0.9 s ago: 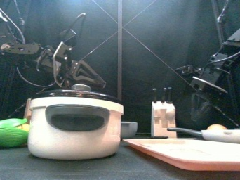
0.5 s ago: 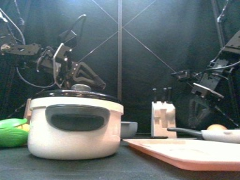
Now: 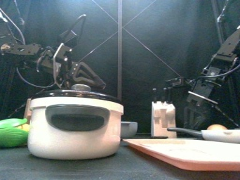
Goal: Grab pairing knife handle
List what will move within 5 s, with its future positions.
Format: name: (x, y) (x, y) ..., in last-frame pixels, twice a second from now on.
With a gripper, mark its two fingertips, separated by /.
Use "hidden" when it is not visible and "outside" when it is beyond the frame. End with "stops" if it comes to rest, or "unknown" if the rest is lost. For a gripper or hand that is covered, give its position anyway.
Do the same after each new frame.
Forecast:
frying pan with gray handle: (215, 135) (215, 135) (215, 135) (217, 135) (220, 135) (218, 135) (216, 135) stops
tan toy potato: (217, 131) (217, 131) (218, 131) (222, 131) stops
robot's right gripper: (185, 131)/(192, 130) (185, 135)/(191, 134) (183, 138)/(189, 137) (181, 121)/(188, 121) (184, 124)/(191, 124) (188, 135)/(195, 134) (189, 136)/(195, 135) (185, 132)/(191, 131) (177, 117)/(184, 118) (170, 116)/(172, 116) (167, 118)/(169, 118)

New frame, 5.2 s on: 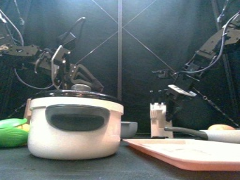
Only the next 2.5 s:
robot's right gripper: (166, 118)/(168, 117) (164, 116)/(166, 116) (162, 125)/(164, 125) (160, 132)/(166, 130) (158, 135)/(165, 134) (159, 137)/(165, 135)

